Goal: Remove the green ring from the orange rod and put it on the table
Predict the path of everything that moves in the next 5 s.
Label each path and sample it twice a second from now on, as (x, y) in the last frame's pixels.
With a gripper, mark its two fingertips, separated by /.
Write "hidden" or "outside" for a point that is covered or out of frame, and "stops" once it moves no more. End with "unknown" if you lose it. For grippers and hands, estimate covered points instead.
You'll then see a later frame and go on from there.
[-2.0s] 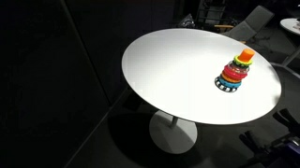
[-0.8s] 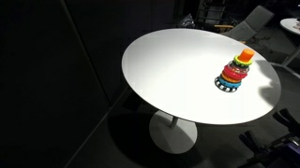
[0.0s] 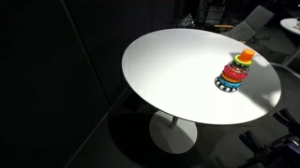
gripper: outside (285, 9)/(279, 16) (276, 16)/(272, 22) (276, 16)/(272, 23) (269, 20)/(266, 27) (259, 24)/(256, 31) (246, 33)/(242, 42) (244, 43)/(239, 51) (247, 48)/(242, 58) stops

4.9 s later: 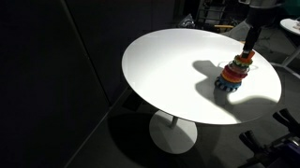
green ring: (243, 61) (243, 61) (243, 61) (243, 61) (243, 61) (243, 61) (242, 60) (242, 55) (244, 46) (249, 40) (254, 37)
gripper: (249, 48)/(245, 58) (246, 48)/(241, 58) (245, 49)/(241, 59) (244, 51)/(239, 61) (243, 53)/(239, 62) (243, 57)/(239, 66) (241, 58)/(238, 65) (241, 54)/(237, 62) (242, 45)/(238, 53) (249, 37)/(244, 44) (260, 34)/(252, 41)

